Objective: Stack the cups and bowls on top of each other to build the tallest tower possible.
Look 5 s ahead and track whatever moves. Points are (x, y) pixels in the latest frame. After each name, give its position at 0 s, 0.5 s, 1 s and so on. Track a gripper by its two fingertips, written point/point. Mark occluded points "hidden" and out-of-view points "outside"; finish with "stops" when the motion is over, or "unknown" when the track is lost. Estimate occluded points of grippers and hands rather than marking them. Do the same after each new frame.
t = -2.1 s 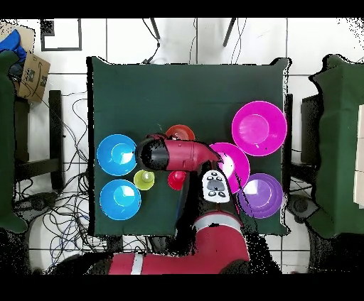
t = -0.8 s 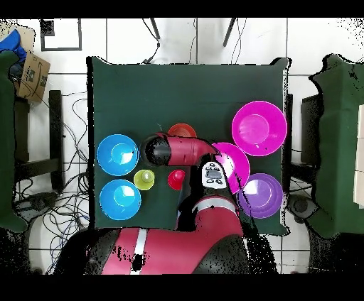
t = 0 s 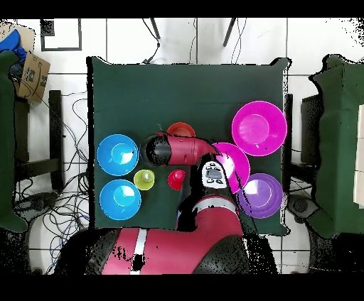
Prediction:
gripper: (164, 137)/(170, 137) (162, 137)/(172, 137) (162, 138)/(172, 138) (161, 131)/(172, 131) (162, 122)/(174, 122) (165, 125)/(178, 126) (163, 137)/(175, 137) (153, 142)/(165, 142) (142, 144)/(154, 143) (138, 145)/(150, 144) (137, 143)/(149, 142)

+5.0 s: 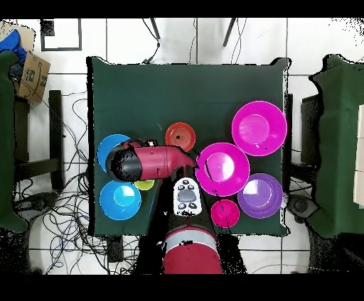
gripper: (137, 143)/(148, 142) (139, 142)/(150, 140) (142, 146)/(152, 145) (142, 147)/(152, 146) (142, 144)/(153, 143) (142, 138)/(153, 137) (148, 133)/(160, 132) (154, 141)/(166, 141) (160, 157)/(171, 158) (162, 171)/(174, 173) (165, 171)/(177, 174)

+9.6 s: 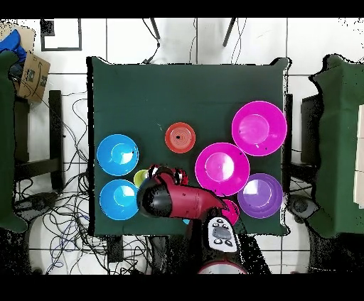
gripper: (164, 164)/(175, 167) (167, 165)/(177, 168) (167, 168)/(178, 170) (168, 170)/(178, 172) (168, 172)/(179, 174) (170, 176)/(181, 178) (173, 177)/(183, 180) (173, 178)/(183, 180) (169, 179)/(180, 181) (168, 178)/(178, 180) (172, 178)/(172, 178)

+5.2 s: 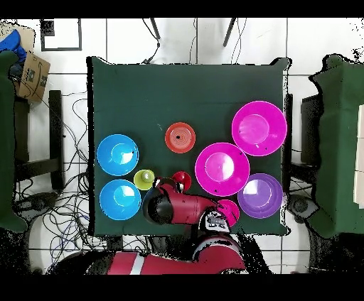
small red cup: (181, 181) (181, 179) (173, 177) (168, 164) (171, 141) (177, 131) (180, 133) stops
gripper: (172, 178)/(172, 178) (171, 175)/(171, 175) (163, 176)/(163, 176) (160, 158)/(160, 158) (163, 135)/(163, 135) (167, 127)/(167, 127) (168, 133)/(168, 133) (168, 136)/(168, 136) (168, 136)/(168, 136) (170, 134)/(170, 134) (171, 133)/(171, 133)

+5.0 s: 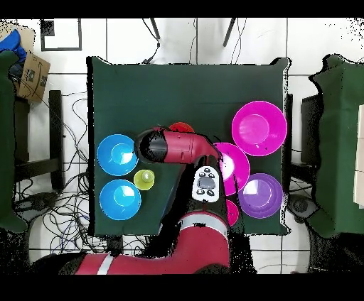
gripper: (171, 133)/(171, 133) (172, 129)/(172, 129) (167, 127)/(178, 129) (166, 128)/(177, 129) (162, 129)/(173, 130) (166, 126)/(177, 128) (178, 127)/(189, 130) (179, 145)/(191, 148) (173, 172)/(184, 175) (166, 183)/(177, 184) (162, 185)/(173, 186)

